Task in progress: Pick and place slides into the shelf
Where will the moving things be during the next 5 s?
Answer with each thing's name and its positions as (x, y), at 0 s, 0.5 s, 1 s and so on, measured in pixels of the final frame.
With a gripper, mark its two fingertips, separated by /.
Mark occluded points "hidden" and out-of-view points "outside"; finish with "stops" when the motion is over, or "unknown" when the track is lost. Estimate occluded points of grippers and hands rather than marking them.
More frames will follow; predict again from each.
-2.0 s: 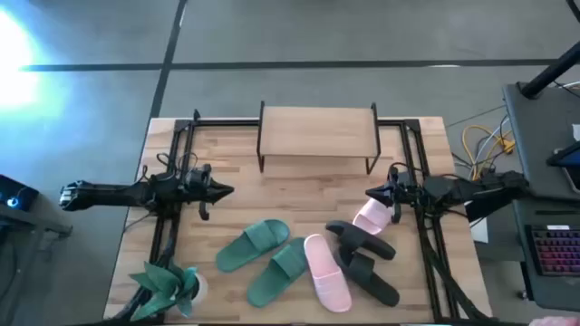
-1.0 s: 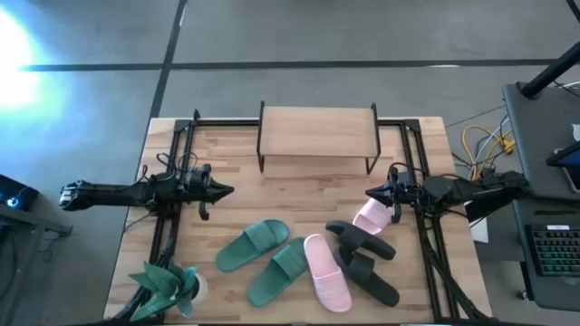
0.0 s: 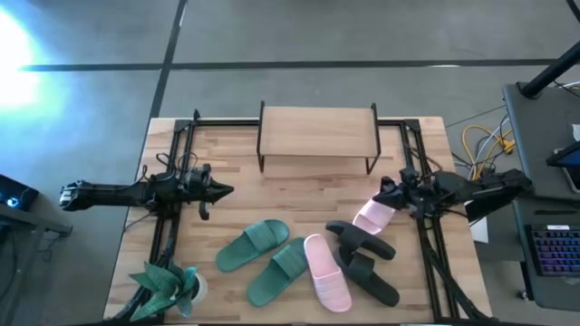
black slide sandal: (361, 239) (361, 239) (361, 239) (361, 239) (360, 237) (360, 235) (363, 195) (366, 154) (362, 141) (355, 134) (355, 133)
robot's right gripper: (374, 198)/(374, 198) (377, 178)/(377, 178) (350, 199)/(354, 196) (356, 231)/(365, 232) (356, 248)/(367, 249) (346, 234)/(355, 235) (342, 223)/(342, 223) (357, 149)/(357, 149) (350, 115)/(350, 115) (345, 123)/(345, 124) (351, 129)/(360, 134)

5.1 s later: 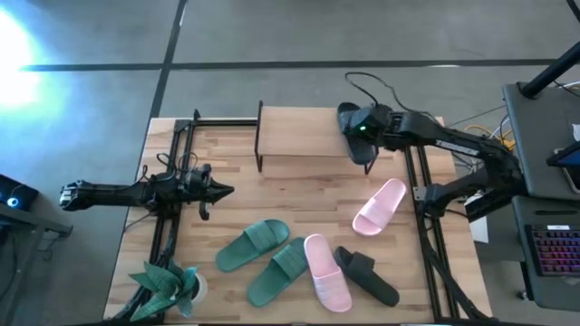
robot's right gripper: (353, 129)/(363, 133) (347, 144)/(354, 137) (327, 125)/(328, 123) (342, 118)/(342, 118) (335, 125)/(335, 125) (342, 140)/(342, 140) (344, 140)/(344, 140) (343, 179)/(343, 177) (371, 240)/(379, 236) (361, 271)/(373, 270) (355, 279)/(366, 278)

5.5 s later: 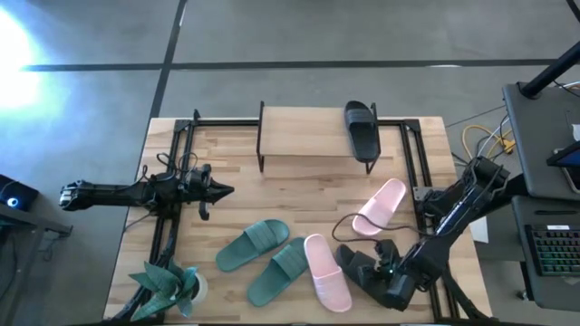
black slide sandal: (367, 275) (365, 274) (365, 261) (364, 211) (340, 154) (328, 134) (323, 129) (323, 127) (316, 126) (311, 128) (311, 128)
robot's right gripper: (363, 276)/(375, 275) (354, 267)/(366, 266) (346, 256)/(347, 256) (344, 202)/(344, 202) (318, 129)/(318, 129) (314, 115)/(315, 115) (314, 111)/(314, 111) (309, 116)/(317, 115) (310, 122)/(321, 119) (288, 131)/(296, 125) (280, 121)/(280, 120)

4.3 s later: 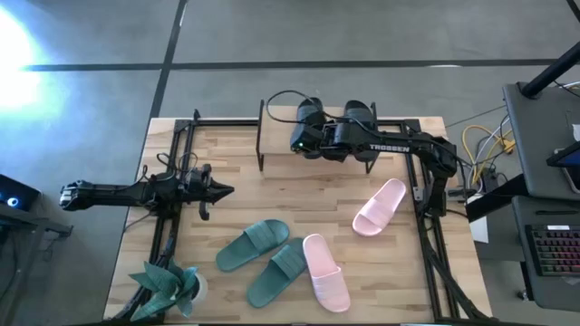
black slide sandal: (311, 128) (311, 128) (311, 128) (319, 126) (327, 125) (333, 125) (333, 126) (334, 126) (342, 126) stops
robot's right gripper: (308, 130)/(318, 126) (282, 118)/(283, 117) (282, 124)/(283, 124) (304, 121)/(304, 120) (307, 131)/(307, 130) (318, 131)/(319, 131) (298, 123)/(299, 123) (311, 115)/(311, 115) (321, 117)/(321, 117) (311, 116)/(312, 116) (292, 162)/(292, 161)

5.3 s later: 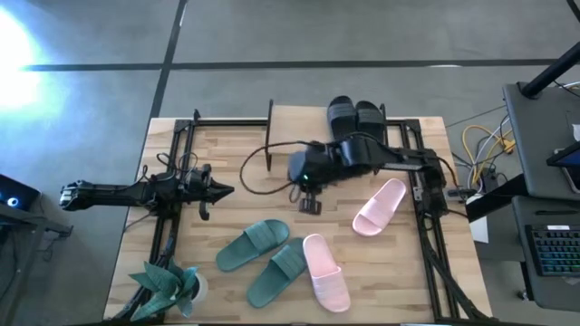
pink slide sandal: (326, 273) (326, 273) (326, 273) (326, 274) (327, 275) (329, 277) (330, 266) (332, 233) (331, 207) (323, 202) (315, 198)
robot's right gripper: (300, 186)/(300, 186) (327, 242)/(330, 232) (336, 279)/(337, 269) (332, 275)/(332, 267) (327, 285)/(327, 277) (333, 288)/(333, 279) (335, 288)/(335, 287) (318, 266)/(318, 266) (323, 195)/(323, 196) (308, 193)/(309, 193) (308, 192)/(314, 194)

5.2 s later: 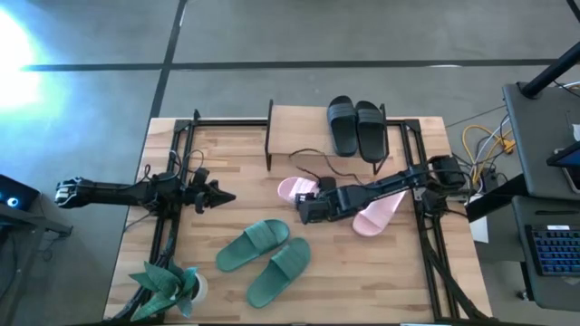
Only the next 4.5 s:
pink slide sandal: (379, 208) (379, 208) (379, 208) (376, 212) (366, 220) (322, 208) (280, 207) (265, 208) (260, 211) (258, 214)
robot's left gripper: (237, 199)/(237, 199) (237, 199)/(237, 199) (237, 200)/(237, 200) (238, 200)/(238, 200) (238, 200)/(238, 200) (238, 200)/(238, 200) (233, 194)/(233, 194) (233, 200)/(233, 200) (233, 200)/(233, 200) (229, 183)/(229, 183)
robot's right gripper: (307, 199)/(316, 199) (348, 216)/(356, 210) (374, 206)/(382, 202) (373, 219)/(380, 213) (362, 227)/(363, 226) (317, 203)/(317, 203) (263, 203)/(263, 203) (254, 206)/(259, 208) (263, 205)/(271, 198) (295, 186)/(302, 178)

